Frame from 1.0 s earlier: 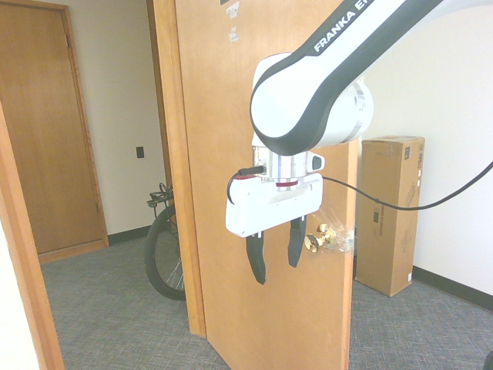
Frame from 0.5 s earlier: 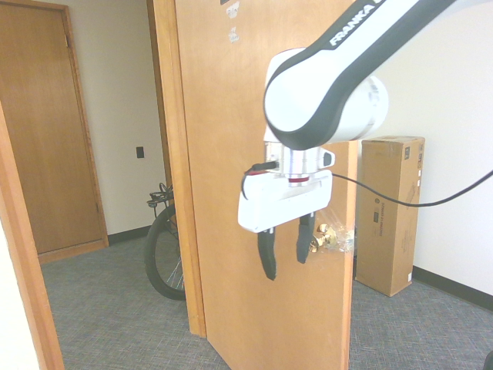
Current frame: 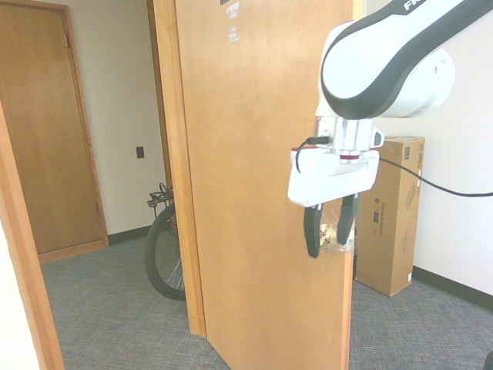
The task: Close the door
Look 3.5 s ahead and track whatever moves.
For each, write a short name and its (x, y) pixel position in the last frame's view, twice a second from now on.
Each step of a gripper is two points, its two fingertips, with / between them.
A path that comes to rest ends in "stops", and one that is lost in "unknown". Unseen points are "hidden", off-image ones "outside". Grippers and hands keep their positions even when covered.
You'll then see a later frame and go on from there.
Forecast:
wooden door with brass knob: (270, 180) (270, 180) (270, 180) (270, 180) (270, 180) (231, 180) (167, 179) (128, 179)
robot gripper: (314, 257)/(341, 244) (362, 233)/(391, 227) (390, 215)/(419, 213) (395, 202)/(425, 204) (368, 201)/(394, 209) (280, 209)/(309, 217) (160, 218)/(197, 223) (87, 224)/(130, 226)

